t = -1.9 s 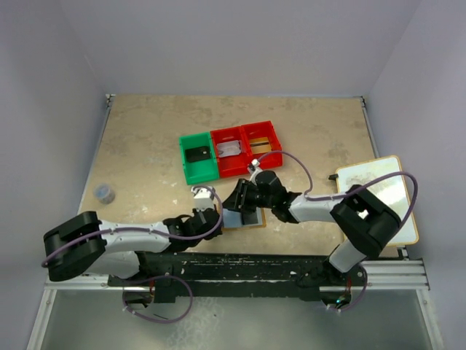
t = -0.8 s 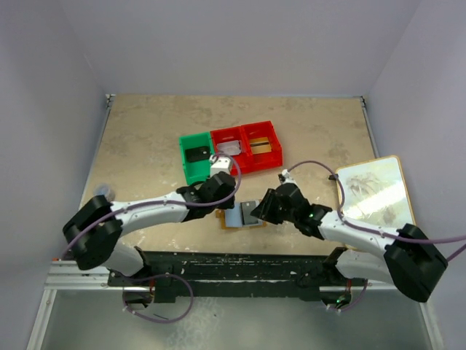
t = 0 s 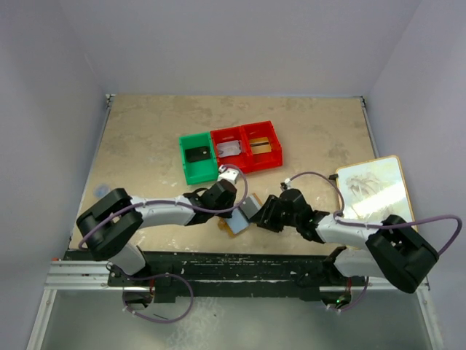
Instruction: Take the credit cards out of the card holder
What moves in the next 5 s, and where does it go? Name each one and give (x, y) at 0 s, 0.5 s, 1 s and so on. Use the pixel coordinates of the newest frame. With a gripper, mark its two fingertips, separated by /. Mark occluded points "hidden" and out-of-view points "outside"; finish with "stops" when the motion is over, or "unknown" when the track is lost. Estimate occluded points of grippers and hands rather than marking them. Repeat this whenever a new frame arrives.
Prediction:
orange card holder: (242, 214) (254, 217) (253, 224) (248, 224) (247, 225) (248, 226) (249, 227) (249, 228) (249, 228) (248, 223) (247, 219)
black credit card: (249, 208) hidden (246, 218) (240, 219) (240, 221) (243, 220) (244, 221) (245, 221) (245, 221) (243, 220) (241, 219)
left gripper: (224, 214)/(234, 211) (244, 225)/(244, 234) (246, 235)/(243, 246) (226, 214)/(230, 220) (233, 218)/(238, 223) (234, 219)/(239, 224) (235, 219)/(240, 223) (235, 218)/(241, 221) (235, 218)/(242, 222) (235, 220)/(242, 224) (234, 222)/(242, 225)
right gripper: (252, 219)/(260, 225) (253, 204)/(262, 209) (260, 198)/(267, 203) (250, 212)/(260, 219) (243, 217)/(252, 222) (246, 221)/(253, 225) (249, 223)/(254, 226) (251, 224)/(255, 226) (251, 223)/(254, 225) (249, 218)/(252, 221) (247, 214)/(250, 217)

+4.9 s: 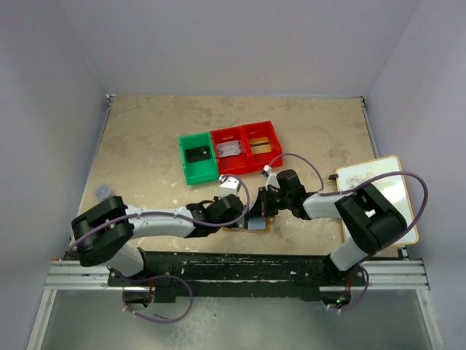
orange card holder: (247, 219) (247, 219) (247, 219) (246, 221) (245, 224) (241, 225) (237, 225) stops
black credit card: (241, 219) (241, 219) (241, 219) (241, 219) (243, 221) (243, 220) (244, 219) (248, 175) (210, 148) (199, 152) (195, 154)
left gripper: (234, 222)/(242, 225) (233, 221)/(241, 225) (231, 221)/(238, 225) (229, 221)/(236, 225) (228, 222)/(234, 226) (226, 223)/(231, 227) (223, 223)/(228, 228) (199, 208)/(212, 209) (180, 203)/(193, 202) (163, 204)/(178, 208) (141, 183)/(166, 203)
right gripper: (247, 214)/(250, 217) (246, 214)/(250, 217) (245, 214)/(249, 217) (245, 215)/(249, 218) (248, 219)/(250, 221) (249, 218)/(251, 221) (251, 217)/(253, 220) (255, 176)/(256, 179) (215, 149)/(216, 152) (200, 148)/(202, 151) (191, 151)/(193, 154)

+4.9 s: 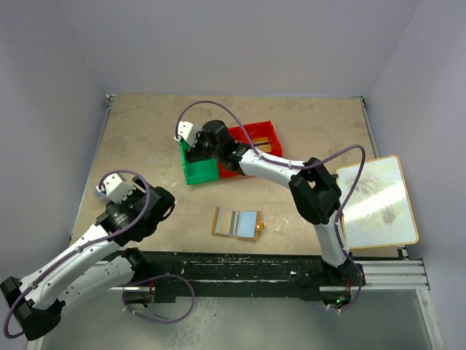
left gripper: (143, 184)/(167, 204) (130, 176)/(156, 198) (124, 173)/(151, 195) (124, 173)/(150, 195) (130, 172)/(155, 195) (142, 170)/(165, 193) (147, 169)/(169, 193) (141, 170)/(164, 194) (136, 171)/(161, 194) stops
right gripper: (191, 151)/(193, 154) (189, 154)/(191, 156) (188, 155)/(190, 158) (186, 156)/(190, 160) (192, 166)/(197, 171) (203, 186)/(211, 188) (211, 202)/(221, 203) (213, 212)/(225, 214) (215, 217)/(226, 219) stops

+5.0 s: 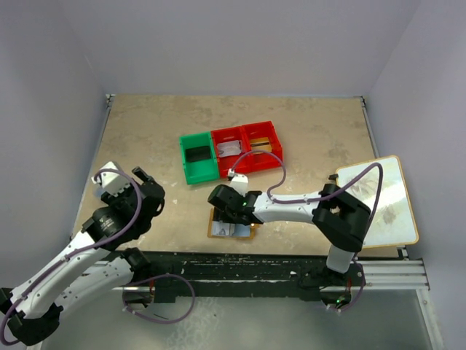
left gripper: (136, 170)/(159, 192) (139, 169)/(161, 192) (159, 181)/(176, 200) (179, 194)/(191, 207) (194, 203)/(203, 213) (207, 214)/(210, 221) (215, 218)/(215, 225) (216, 218)/(215, 226) stops
right gripper: (217, 218)/(226, 222) (223, 220)/(231, 224) (224, 221)/(233, 225) (226, 221)/(234, 226) (226, 222)/(234, 227) (227, 224)/(234, 228) (229, 225)/(233, 228) (233, 225)/(236, 228) (236, 226)/(238, 228) (236, 224)/(238, 226) (233, 222)/(236, 225)

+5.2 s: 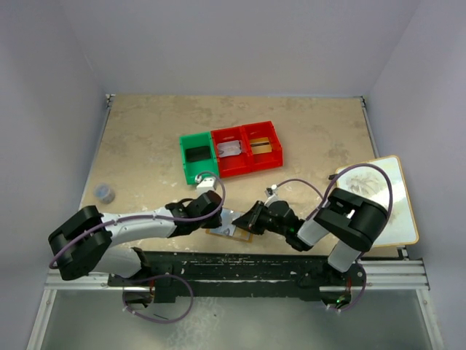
silver credit card: (229, 224) (229, 224) (232, 222) (241, 201) (249, 175) (224, 148) (224, 150) (229, 149) hidden hidden hidden
left gripper: (218, 218)/(218, 226) (217, 219)/(216, 227) (211, 219)/(211, 227) (197, 205)/(203, 216) (181, 188)/(195, 203) (158, 172)/(177, 198) (147, 172)/(171, 199) (135, 174)/(161, 201) (138, 173)/(163, 200) (141, 172)/(165, 200) (144, 172)/(168, 195)
right gripper: (232, 222)/(234, 225) (231, 222)/(233, 225) (234, 219)/(236, 222) (242, 200)/(244, 203) (250, 177)/(252, 180) (228, 150)/(229, 153) (221, 150)/(223, 153) (222, 148)/(224, 151) (221, 148)/(224, 151) (220, 148)/(224, 151) (223, 148)/(228, 154)

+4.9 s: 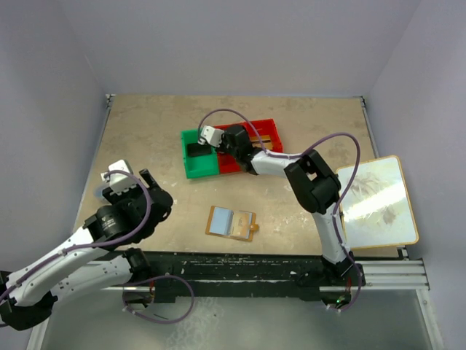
orange card holder: (232, 223) (232, 223) (232, 223) (232, 223) (232, 223) (231, 222) (230, 220) (236, 218) (241, 220) stops
left gripper: (143, 171)/(167, 198) (149, 174)/(170, 180) (197, 184)/(215, 186) (219, 196)/(233, 198) (221, 206)/(232, 206) (219, 213)/(230, 212) (219, 219)/(228, 217) (225, 230)/(233, 224) (236, 241)/(244, 233) (237, 239)/(246, 232) (230, 229)/(239, 224)
right gripper: (219, 147)/(224, 152) (242, 152)/(248, 164) (245, 209)/(256, 218) (235, 236)/(246, 242) (227, 240)/(238, 245) (233, 235)/(243, 241) (244, 223)/(253, 228) (242, 207)/(251, 212) (235, 202)/(243, 206) (234, 204)/(242, 209) (236, 209)/(245, 213)

